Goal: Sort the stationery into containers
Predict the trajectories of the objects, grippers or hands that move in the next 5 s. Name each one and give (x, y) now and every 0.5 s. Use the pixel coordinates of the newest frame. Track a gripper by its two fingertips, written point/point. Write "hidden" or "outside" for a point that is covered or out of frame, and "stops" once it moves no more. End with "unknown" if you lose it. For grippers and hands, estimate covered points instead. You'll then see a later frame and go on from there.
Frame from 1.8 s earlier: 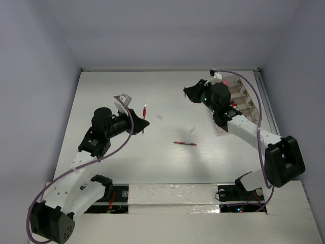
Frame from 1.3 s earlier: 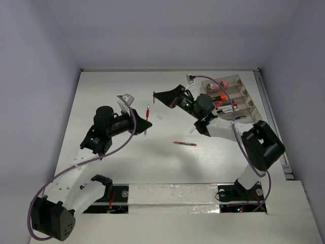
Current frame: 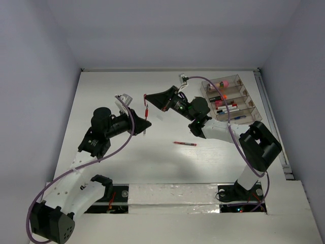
red pen with clear barrel: (146, 119) (145, 119) (145, 118) (146, 119) (146, 118) (146, 118) (146, 118) (147, 121) (150, 120) (152, 123) (152, 120)
red pen cap: (145, 100) (145, 100) (145, 100) (146, 98) (146, 98) (146, 100) (146, 102) (150, 107) stops
robot's right gripper: (146, 95)/(146, 95) (146, 95)/(146, 95) (146, 95)/(146, 95) (147, 92)/(147, 92) (147, 93)/(147, 93) (147, 95)/(147, 95) (144, 99)/(144, 99) (150, 104)/(150, 104) (153, 106)/(153, 105) (152, 109)/(152, 109) (155, 128)/(154, 124)

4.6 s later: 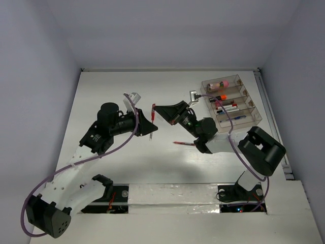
red pen with clear barrel: (152, 124) (152, 119) (157, 123) (158, 123) (174, 115) (223, 94) hidden (235, 124) (236, 125) (237, 125) hidden
red pen cap: (153, 110) (152, 106) (158, 110) (159, 110) (175, 103) (222, 85) hidden hidden hidden (246, 125) hidden
robot's left gripper: (156, 125)/(157, 126) (156, 122)/(157, 122) (162, 126)/(163, 127) (163, 127)/(163, 127) (159, 125)/(164, 129) (147, 126)/(158, 134) (137, 124)/(152, 133) (137, 124)/(151, 133) (134, 123)/(149, 131) (132, 121)/(148, 127) (129, 120)/(146, 124)
robot's right gripper: (153, 109)/(153, 109) (155, 129)/(156, 125) (156, 125)/(160, 119) (153, 116)/(156, 112) (159, 106)/(160, 106) (225, 90)/(226, 91) (243, 109)/(244, 110) (238, 111)/(242, 119) (225, 103)/(231, 107) (177, 139)/(187, 134) (177, 148)/(185, 139)

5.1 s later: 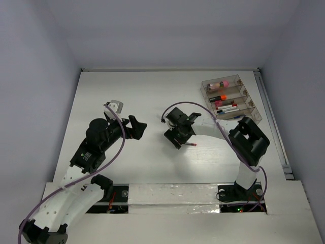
red and black pen: (185, 143) (178, 140) (157, 130) (135, 119) (136, 122) stops
robot's left gripper: (129, 120)/(146, 124) (129, 119)/(146, 124) (136, 119)/(151, 125) (139, 119)/(147, 123) (143, 121)/(144, 122) (145, 122)/(146, 123) stops
robot's right gripper: (177, 147)/(184, 139) (178, 141)/(178, 141) (150, 107)/(150, 107) (133, 113)/(133, 113) (135, 114)/(135, 114) (138, 114)/(138, 114) (140, 115)/(142, 114) (171, 102)/(171, 102) (193, 125)/(201, 126) (192, 127)/(200, 128) (191, 128)/(195, 129)

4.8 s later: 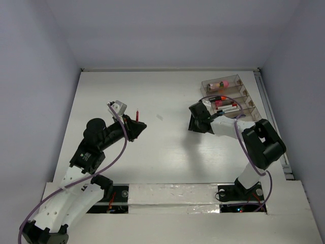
clear pen cap: (192, 130) (192, 130) (192, 130) (178, 113) (155, 102) (144, 101) (141, 103) (139, 104) (138, 100) (138, 102) (138, 104)
robot's right gripper: (191, 128)/(197, 129) (190, 128)/(195, 129) (191, 127)/(192, 127) (179, 114)/(180, 114) (153, 95)/(154, 95) (143, 95)/(144, 95) (140, 99)/(141, 99) (139, 100)/(139, 100) (138, 95)/(139, 94) (138, 97)/(139, 97) (137, 99)/(138, 99)

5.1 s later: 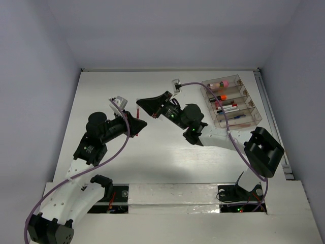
red and black pen: (138, 122) (138, 124) (141, 127) (142, 126) (144, 126) (145, 130) (147, 127) (150, 121) (151, 118) (154, 118) (160, 111)
clear pen cap: (138, 104) (139, 109) (143, 112) (145, 111) (148, 111) (145, 116) (146, 114) (150, 107) (150, 105) (153, 105) (162, 97)
robot's left gripper: (145, 122)/(146, 122) (146, 124)/(146, 124) (148, 128)/(149, 128) (149, 126)/(150, 127) (151, 127)/(152, 127) (151, 131)/(151, 131) (154, 132)/(154, 132) (154, 116)/(155, 117) (155, 114)/(156, 114) (158, 114)/(159, 115) (157, 114)/(162, 117)
robot's right gripper: (137, 100)/(138, 99) (138, 106)/(138, 106) (144, 111)/(144, 110) (144, 109)/(144, 109) (146, 110)/(146, 110) (142, 116)/(143, 115) (148, 119)/(149, 118) (152, 122)/(152, 122) (154, 132)/(157, 129) (150, 133)/(151, 130) (153, 123)/(153, 123)

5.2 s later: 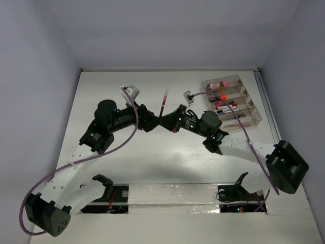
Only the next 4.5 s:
red and black pen: (162, 108) (198, 101) (231, 107) (237, 113) (233, 118) (232, 120) stops
clear pen cap: (166, 94) (207, 89) (242, 100) hidden hidden hidden hidden (242, 121) stops
robot's left gripper: (154, 113)/(162, 119) (144, 117)/(157, 126) (136, 121)/(150, 130) (137, 122)/(151, 132) (136, 122)/(151, 131) (136, 122)/(151, 131) (122, 119)/(140, 120) (97, 134)/(110, 125) (94, 142)/(105, 133) (98, 140)/(101, 137)
robot's right gripper: (155, 119)/(155, 118) (187, 105)/(188, 105) (223, 112)/(223, 113) (224, 117)/(225, 118) (223, 120)/(224, 121) (224, 112)/(227, 116) (179, 108)/(184, 108) (181, 121)/(186, 121) (184, 124)/(189, 123) (184, 124)/(189, 123)

